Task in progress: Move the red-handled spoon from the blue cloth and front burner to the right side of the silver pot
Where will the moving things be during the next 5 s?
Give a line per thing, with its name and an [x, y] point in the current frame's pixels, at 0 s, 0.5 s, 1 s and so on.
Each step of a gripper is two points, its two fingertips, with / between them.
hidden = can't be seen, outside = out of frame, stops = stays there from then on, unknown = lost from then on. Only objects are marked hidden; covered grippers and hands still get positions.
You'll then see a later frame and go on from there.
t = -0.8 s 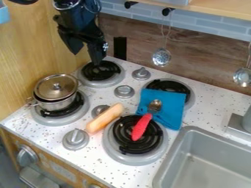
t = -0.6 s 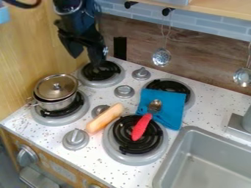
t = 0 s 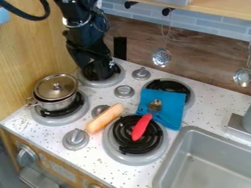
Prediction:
red-handled spoon: [146, 120] [146, 120] [146, 120] [146, 120] [146, 120] [146, 120] [145, 120] [142, 116] [133, 104] [123, 93] [114, 81]
black robot gripper: [83, 69]/[102, 80] [94, 90]/[115, 101] [101, 113]/[126, 124] [109, 127]/[136, 138] [116, 132]/[143, 142] [123, 133]/[146, 142] [127, 135]/[146, 142] [126, 133]/[141, 138] [117, 119]/[131, 124] [108, 108]/[121, 111] [100, 96]/[112, 99]

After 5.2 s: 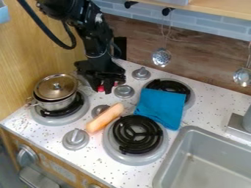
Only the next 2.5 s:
red-handled spoon: [110, 76] [108, 78] [106, 79] [98, 98] [98, 101] [98, 101]
black robot gripper: [96, 91]/[108, 94] [94, 93]/[105, 96] [93, 94]/[103, 97] [77, 98]/[93, 101] [72, 101]/[93, 106] [82, 90]/[104, 93]

